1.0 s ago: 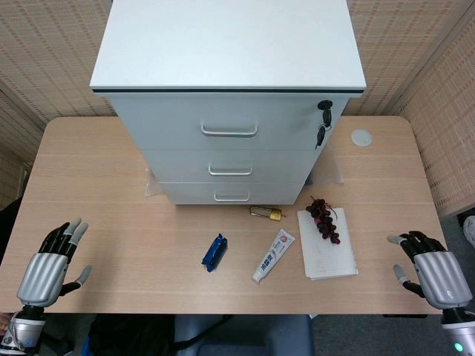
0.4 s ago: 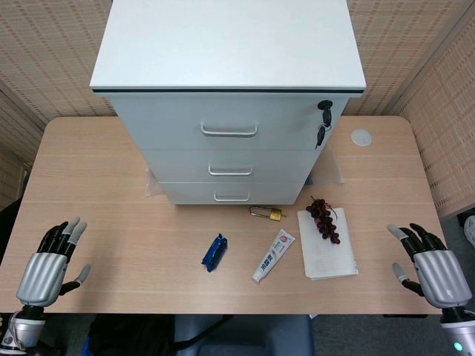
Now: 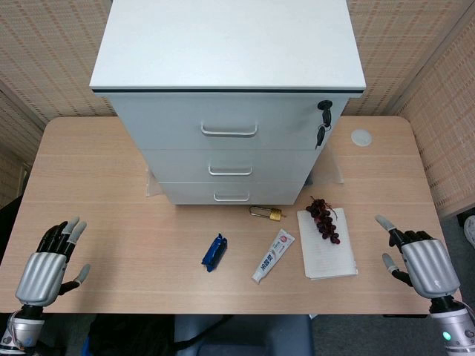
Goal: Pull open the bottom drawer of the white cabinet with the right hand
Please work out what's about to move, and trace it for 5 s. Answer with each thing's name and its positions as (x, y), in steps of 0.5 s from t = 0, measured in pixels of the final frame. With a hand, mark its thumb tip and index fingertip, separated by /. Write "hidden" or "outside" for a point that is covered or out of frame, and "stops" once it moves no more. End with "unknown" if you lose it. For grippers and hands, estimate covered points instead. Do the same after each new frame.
white drawer with handle: (232, 194) (232, 194) (232, 194) (232, 194) (232, 194) (232, 198) (232, 203) (232, 208) (232, 213) stops
right robot hand: (384, 254)/(376, 217) (325, 235)/(308, 205) (284, 228)/(264, 201) (268, 222)/(250, 198) (261, 222)/(243, 199) (259, 229)/(241, 207) (260, 238)/(241, 217) (263, 250)/(243, 229) (260, 268)/(240, 243) (258, 273)/(240, 249) (337, 254)/(324, 227)

